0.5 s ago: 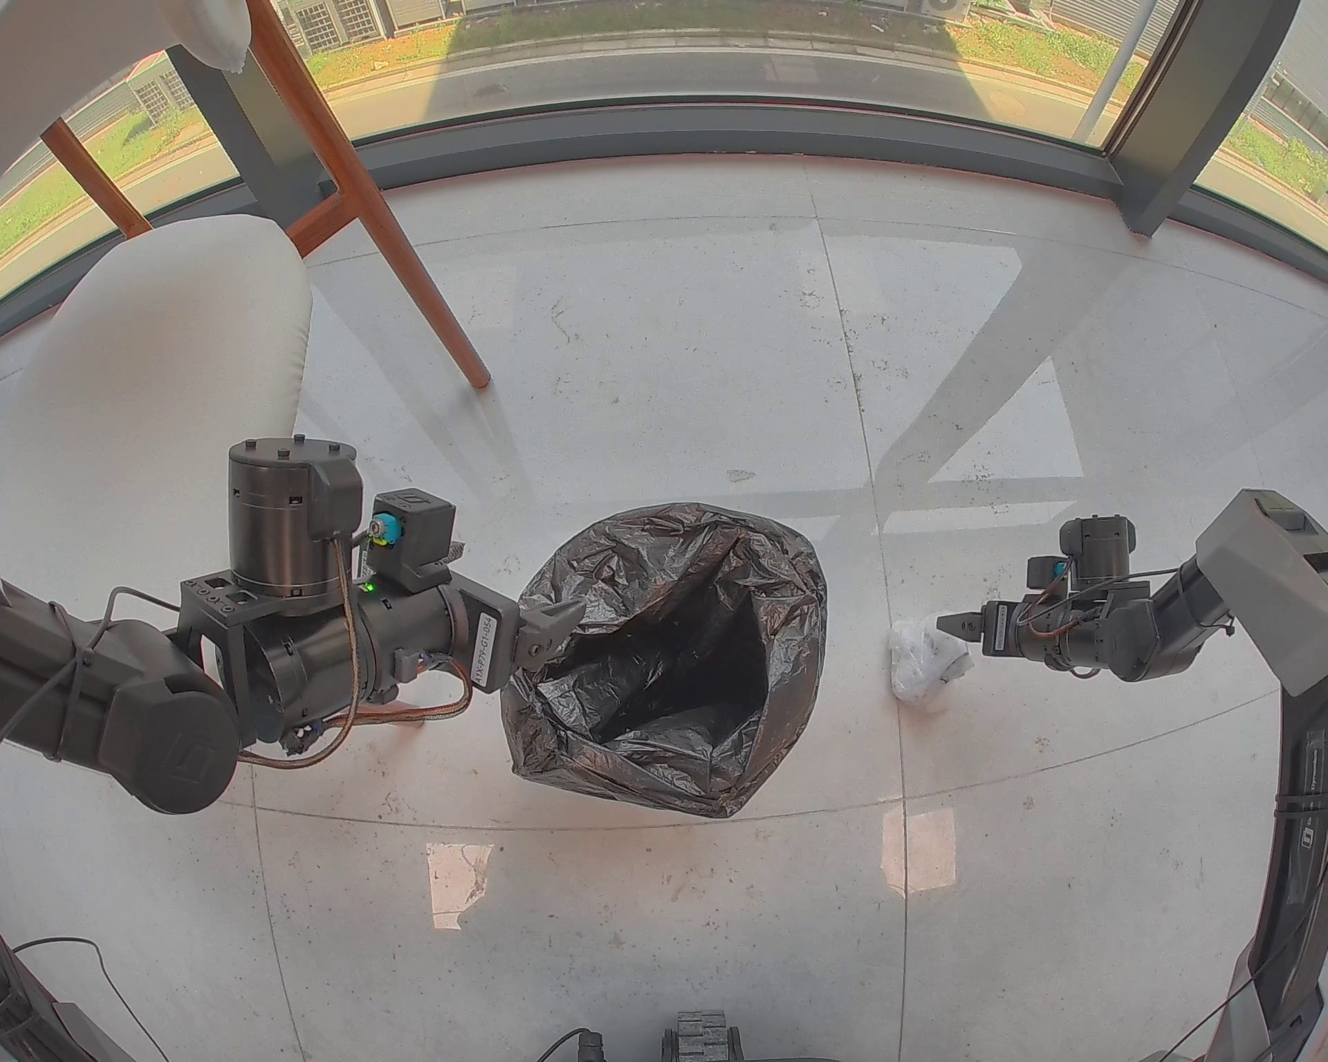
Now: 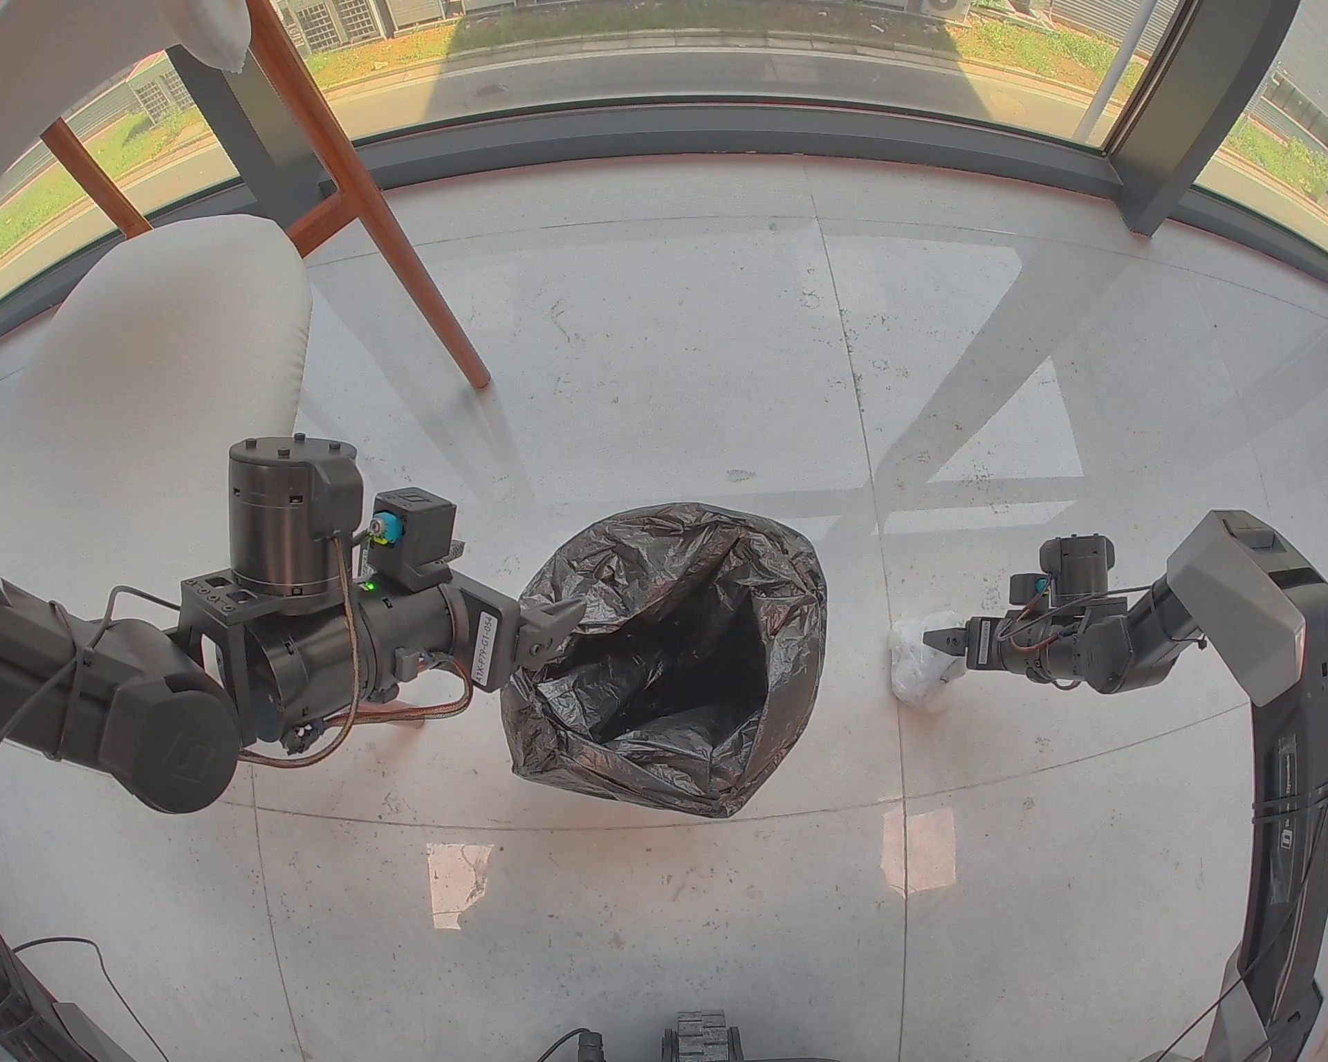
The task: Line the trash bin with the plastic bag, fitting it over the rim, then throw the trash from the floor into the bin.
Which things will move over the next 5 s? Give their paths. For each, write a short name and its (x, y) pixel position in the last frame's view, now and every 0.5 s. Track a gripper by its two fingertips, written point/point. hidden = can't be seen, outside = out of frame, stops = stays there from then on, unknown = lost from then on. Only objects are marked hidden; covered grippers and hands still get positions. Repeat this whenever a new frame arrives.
crumpled white plastic trash: (925, 666) (949, 597) (973, 528) (871, 539) (738, 569) (685, 620) (685, 673) stops
robot's left gripper: (457, 551)/(573, 602) (458, 555)/(574, 606) (458, 551)/(574, 601) (450, 562)/(566, 614) (446, 570)/(562, 623) (445, 567)/(561, 619) (428, 555)/(547, 607) (234, 533)/(349, 571) (24, 713)/(118, 747) (38, 861)/(125, 910) (88, 896)/(187, 970)
robot's right gripper: (928, 640)/(990, 643) (949, 644)/(954, 644) (999, 523)/(1004, 524) (908, 468)/(913, 468) (751, 538)/(757, 537) (703, 564)/(719, 561) (747, 496)/(842, 486) (1120, 497)/(1186, 508) (1296, 638)/outside (1241, 882)/(1310, 840) (1252, 888)/(1322, 841)

